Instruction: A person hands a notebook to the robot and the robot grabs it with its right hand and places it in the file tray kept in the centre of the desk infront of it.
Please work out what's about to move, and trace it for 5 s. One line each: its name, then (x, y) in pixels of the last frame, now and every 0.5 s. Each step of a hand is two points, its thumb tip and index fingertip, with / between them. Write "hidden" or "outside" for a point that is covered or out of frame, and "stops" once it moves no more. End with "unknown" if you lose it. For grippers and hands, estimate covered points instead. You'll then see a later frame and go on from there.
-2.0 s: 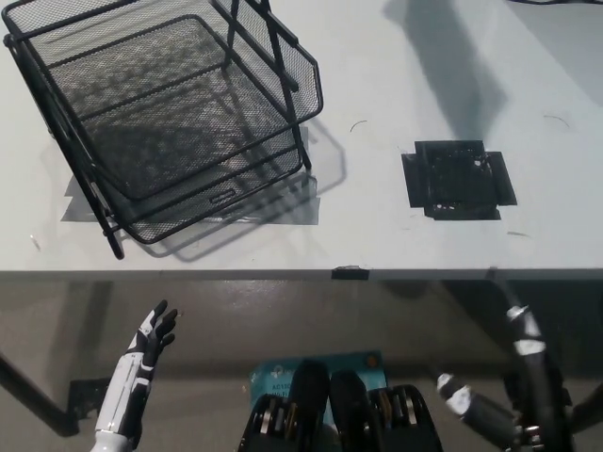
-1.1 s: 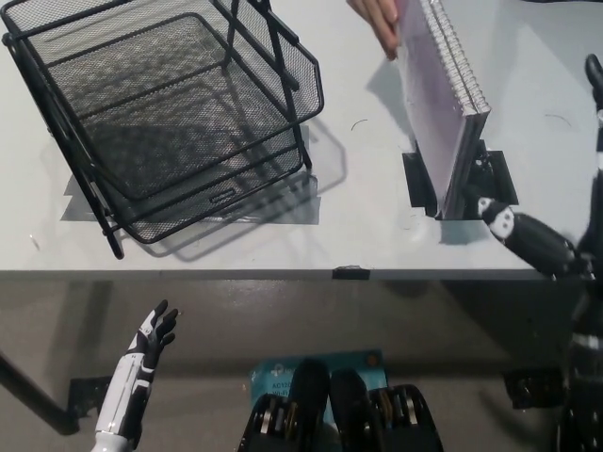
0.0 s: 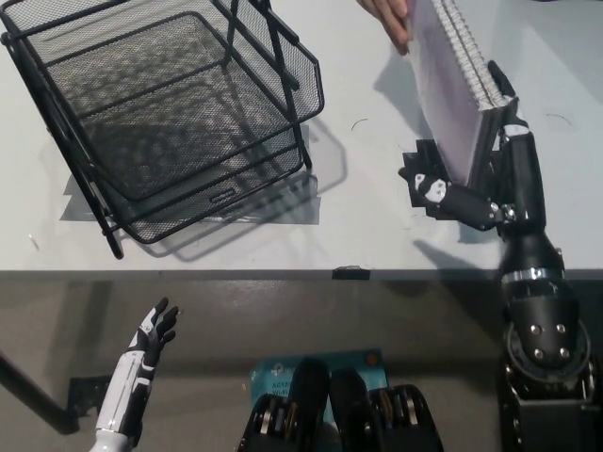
purple spiral notebook with brown back: (452, 80) (451, 82) (443, 85) (432, 96) (427, 75) (433, 72) (476, 38) (466, 24) (363, 19) (339, 5) (302, 0)
left robot hand: (151, 328)/(166, 299) (151, 328)/(166, 299) (151, 324)/(166, 295) (151, 324)/(166, 295) (151, 320)/(165, 291) (151, 318)/(166, 289) (150, 317)/(165, 288) (150, 317)/(165, 288) (150, 317)/(166, 288) (156, 319)/(173, 290) (162, 320)/(180, 290)
right robot hand: (400, 171)/(492, 63) (400, 136)/(489, 27) (393, 143)/(474, 53) (390, 137)/(468, 69) (413, 75)/(481, 47) (457, 50)/(495, 33) (532, 13)/(556, 5) (495, 0)/(545, 0) (379, 0)/(438, 0) outside outside
human hand: (424, 3)/(404, 52) (421, 3)/(399, 51) (410, 3)/(387, 49) (400, 11)/(375, 58) (367, 0)/(343, 34) outside outside outside outside outside outside

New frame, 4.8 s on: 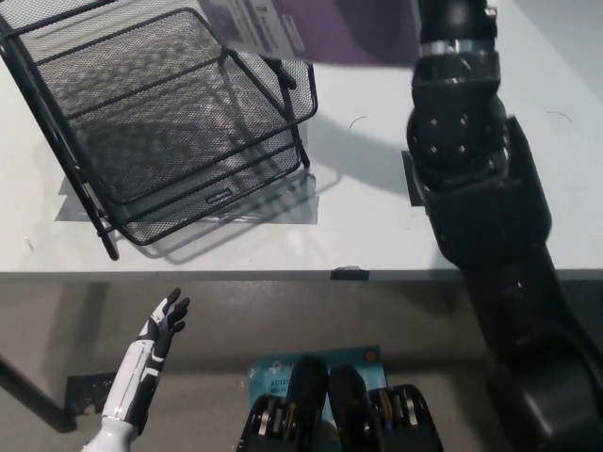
purple spiral notebook with brown back: (316, 0) (274, 0) (212, 6) (181, 52) (187, 114) (190, 123) (184, 110) (171, 95) (166, 82) (176, 57) (162, 36)
black mesh file tray: (162, 105) (162, 105) (162, 105) (162, 105) (162, 105) (162, 105) (159, 103) (155, 101) (153, 95) (154, 83) (154, 81)
left robot hand: (160, 319)/(178, 290) (165, 320)/(185, 291) (167, 318)/(187, 288) (168, 316)/(188, 286) (169, 314)/(189, 284) (170, 312)/(191, 282) (170, 311)/(192, 281) (172, 309)/(194, 279) (176, 306)/(197, 277) (180, 304)/(202, 275) (185, 304)/(207, 275)
right robot hand: outside outside outside (129, 56)/(151, 20) (154, 136)/(171, 76) (171, 164)/(185, 113) (165, 148)/(181, 101) (143, 124)/(159, 79) (134, 110)/(148, 66) (153, 78)/(175, 22) (137, 61)/(156, 5)

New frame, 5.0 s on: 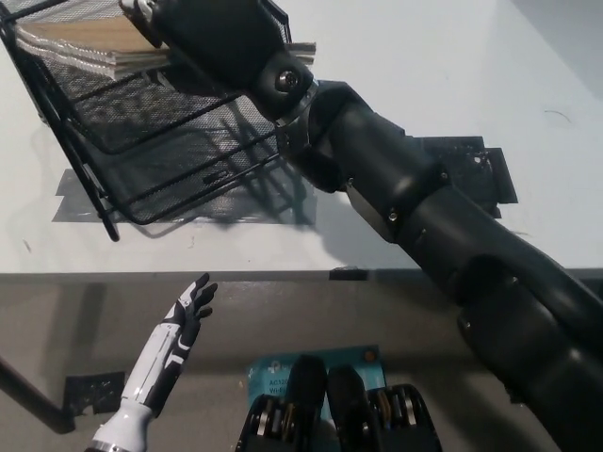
purple spiral notebook with brown back: (162, 36) (167, 40) (190, 33) (184, 27) (179, 25) (175, 34) (169, 39) (171, 41) (173, 51) (173, 56) (176, 55)
left robot hand: (185, 304)/(207, 275) (187, 302)/(210, 273) (187, 302)/(211, 273) (190, 302)/(213, 273) (191, 302)/(215, 273) (191, 303)/(215, 274) (193, 305)/(217, 275) (196, 306)/(220, 277) stops
right robot hand: (137, 61)/(155, 5) (138, 61)/(160, 5) (167, 50)/(193, 0) (158, 43)/(180, 0) (153, 44)/(171, 0) (163, 73)/(183, 0) (168, 87)/(212, 0) (177, 92)/(220, 7) (222, 99)/(234, 3) (259, 91)/(263, 0) (306, 144)/(301, 31)

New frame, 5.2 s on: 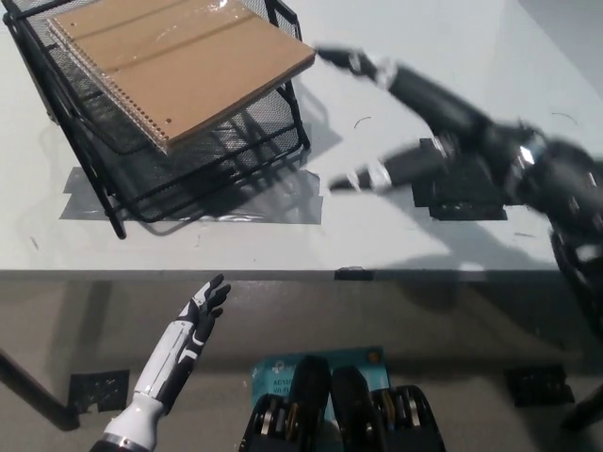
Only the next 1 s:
left robot hand: (198, 305)/(221, 276) (194, 319)/(217, 291) (188, 330)/(209, 302)
right robot hand: (331, 186)/(317, 51) (376, 368)/(397, 230) (398, 425)/(444, 313)

